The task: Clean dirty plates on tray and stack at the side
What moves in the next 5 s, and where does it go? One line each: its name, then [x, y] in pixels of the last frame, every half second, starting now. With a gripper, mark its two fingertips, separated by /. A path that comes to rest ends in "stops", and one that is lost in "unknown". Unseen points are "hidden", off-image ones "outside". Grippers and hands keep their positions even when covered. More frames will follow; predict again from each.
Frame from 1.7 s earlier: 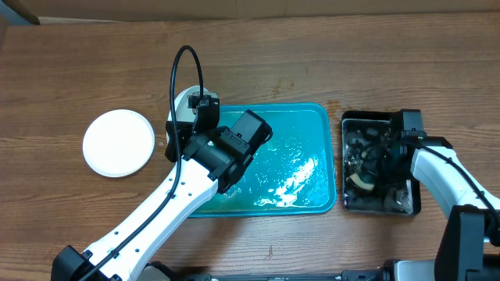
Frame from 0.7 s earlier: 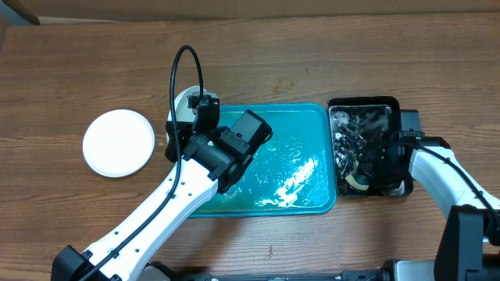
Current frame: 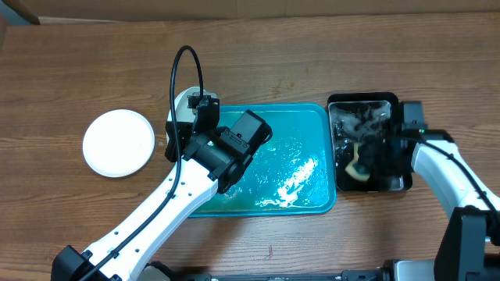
white plate: [195, 120] [195, 121] [183, 125] [153, 131] [135, 135] [128, 138] [121, 141] stops
robot's left gripper: [168, 126]/[168, 126] [169, 128]/[170, 128] [166, 130]/[166, 130] [117, 147]/[117, 147] [86, 158]/[86, 158] [83, 166]/[103, 144] [117, 152]/[142, 130] [155, 160]/[186, 147] [154, 161]/[188, 151] [172, 161]/[211, 160] [165, 173]/[205, 170]
robot's right gripper: [365, 163]/[365, 163] [374, 148]/[374, 148] [371, 165]/[372, 165] [371, 166]/[372, 166] [371, 166]/[372, 166] [371, 166]/[372, 166] [371, 166]/[372, 166] [373, 163]/[378, 164] [374, 155]/[384, 157] [350, 129]/[389, 132] [357, 145]/[398, 152]

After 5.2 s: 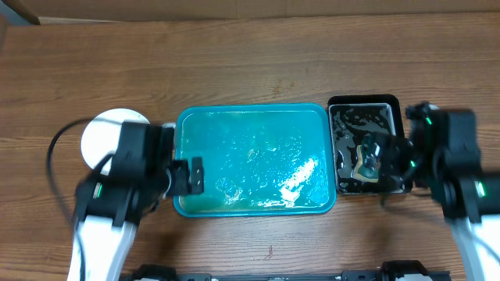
robot's left gripper: [159, 175]/[201, 172] [147, 188]/[192, 189] [147, 191]/[192, 192] [147, 191]/[192, 192] [147, 192]/[192, 192] [147, 192]/[192, 192] [147, 192]/[192, 192] [147, 192]/[192, 192] [147, 192]/[192, 192] [136, 191]/[179, 186] [144, 177]/[184, 174]
robot's right gripper: [366, 148]/[408, 154] [377, 159]/[422, 164] [376, 159]/[421, 165] [387, 149]/[435, 154] [383, 155]/[428, 152] [368, 155]/[409, 152] [357, 161]/[397, 157] stops

